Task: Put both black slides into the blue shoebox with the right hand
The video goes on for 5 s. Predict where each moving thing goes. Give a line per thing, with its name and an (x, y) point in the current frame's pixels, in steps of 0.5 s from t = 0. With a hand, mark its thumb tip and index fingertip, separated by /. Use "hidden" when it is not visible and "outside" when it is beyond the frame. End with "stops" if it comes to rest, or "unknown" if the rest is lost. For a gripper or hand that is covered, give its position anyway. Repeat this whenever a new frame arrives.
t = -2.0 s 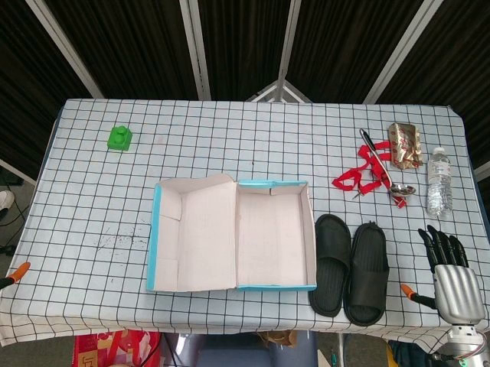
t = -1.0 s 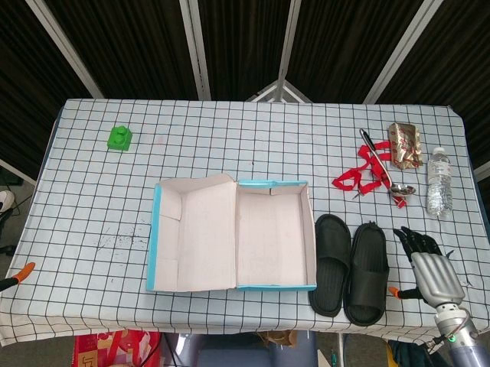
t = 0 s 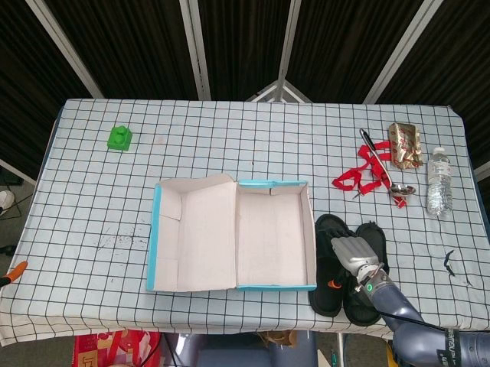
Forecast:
black slide sandal: (331, 265) (331, 265) (330, 269) (331, 274) (336, 267) (338, 255) (304, 242) (262, 224) (258, 218) (256, 232) (250, 238)
right hand: (328, 284)/(322, 230) (327, 280)/(319, 229) (324, 273)/(319, 230) (323, 264)/(323, 231) (325, 256)/(326, 222) (329, 245)/(328, 208) (299, 235)/(305, 194) (266, 219)/(268, 190) (264, 215)/(267, 189) (261, 229)/(263, 201) (255, 234)/(256, 208)

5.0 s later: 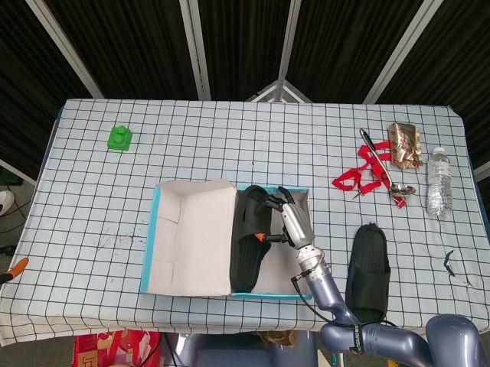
black slide sandal: (250, 238) (247, 242) (245, 245) (246, 247) (245, 247) (242, 238) (237, 229) stops
blue shoebox with hinged lid: (229, 241) (225, 244) (223, 245) (223, 247) (223, 245) (219, 235) (213, 227) stops
left hand: (28, 258)/(0, 214) (28, 258)/(0, 214) (27, 258)/(0, 214) (27, 258)/(0, 214) (27, 259)/(0, 214) (27, 259)/(0, 214) (28, 259)/(0, 214) (29, 260)/(0, 214) (31, 260)/(2, 213) (32, 261)/(7, 210) (32, 261)/(9, 209)
right hand: (255, 234)/(256, 208) (252, 239)/(253, 213) (250, 240)/(250, 214) (250, 242)/(251, 215) (250, 240)/(251, 214) (246, 231)/(248, 205) (240, 222)/(244, 196) (240, 223)/(242, 193) (241, 227)/(242, 193) (242, 231)/(241, 190) (244, 232)/(242, 184)

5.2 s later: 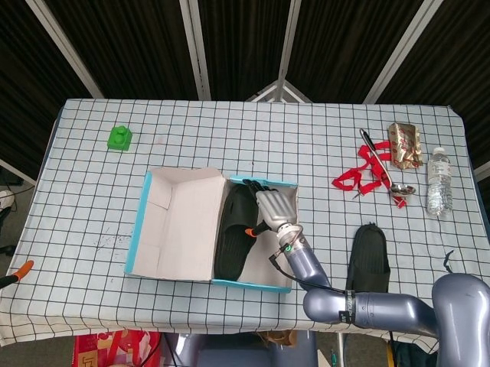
left hand: (32, 261)/(9, 209) (31, 261)/(7, 208) (28, 260)/(1, 213) stops
right hand: (246, 231)/(243, 180) (251, 230)/(247, 178) (311, 218)/(316, 161) (363, 262)/(372, 203) (388, 305)/(397, 248) (378, 317)/(385, 262) (369, 317)/(375, 264) (364, 314)/(367, 263) (362, 310)/(362, 265) (362, 306)/(364, 268) (363, 304)/(371, 268)

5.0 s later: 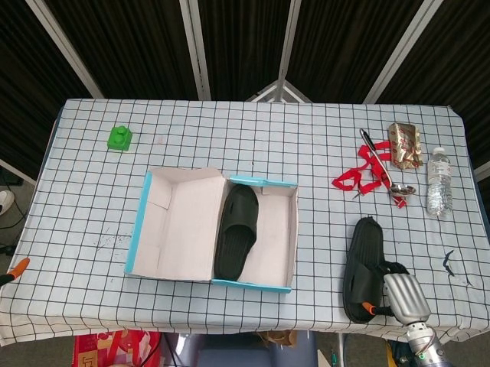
black slide sandal: (237, 231) (237, 231) (237, 231) (237, 231) (237, 231) (237, 231) (240, 231) (244, 231) (244, 239) stops
black slide sandal: (364, 271) (361, 244) (318, 227) (289, 228) (269, 228) (268, 231) (270, 233) (271, 236) (269, 242) stops
blue shoebox with hinged lid: (214, 228) (214, 228) (214, 228) (214, 228) (214, 228) (215, 228) (220, 228) (225, 229) (225, 238) stops
right hand: (363, 304)/(371, 268) (361, 281)/(370, 241) (322, 261)/(328, 217) (292, 251)/(299, 211) (270, 242)/(279, 209) (268, 244)/(279, 212) (270, 250)/(282, 219) (270, 260)/(280, 226) (269, 271)/(278, 235) (269, 274)/(276, 239) (269, 276)/(276, 239)

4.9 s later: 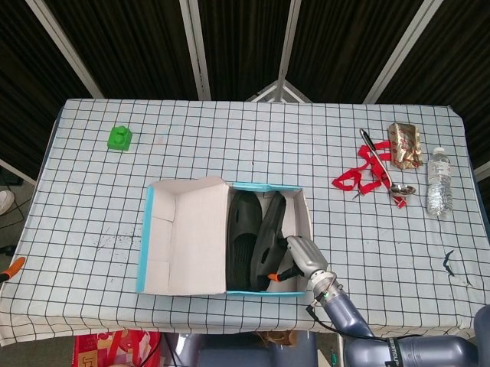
black slide sandal: (244, 240) (244, 240) (248, 240) (253, 241) (253, 242) (253, 242) (253, 242) (253, 242) (254, 243) stops
black slide sandal: (269, 243) (268, 242) (273, 241) (278, 241) (279, 244) (279, 243) (279, 243) (280, 243) (281, 244) (284, 245) (284, 247)
blue shoebox with hinged lid: (224, 239) (224, 239) (227, 239) (232, 240) (233, 241) (233, 241) (233, 241) (233, 241) (234, 241) stops
right hand: (269, 276)/(276, 240) (271, 277)/(276, 233) (276, 277)/(275, 226) (281, 279)/(280, 226) (286, 282)/(282, 229) (283, 278)/(281, 227) (287, 275)/(283, 223) (283, 259)/(279, 218) (276, 247)/(272, 220) (269, 248)/(267, 230) (260, 250)/(255, 230)

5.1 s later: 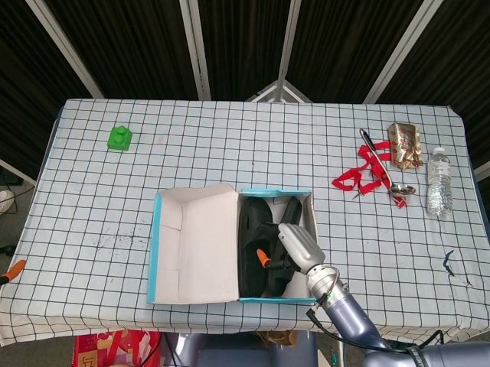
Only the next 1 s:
left hand: (24, 261)/(0, 214) (35, 263)/(15, 210) (37, 263)/(21, 212)
right hand: (258, 250)/(253, 229) (296, 241)/(292, 203) (388, 255)/(381, 226)

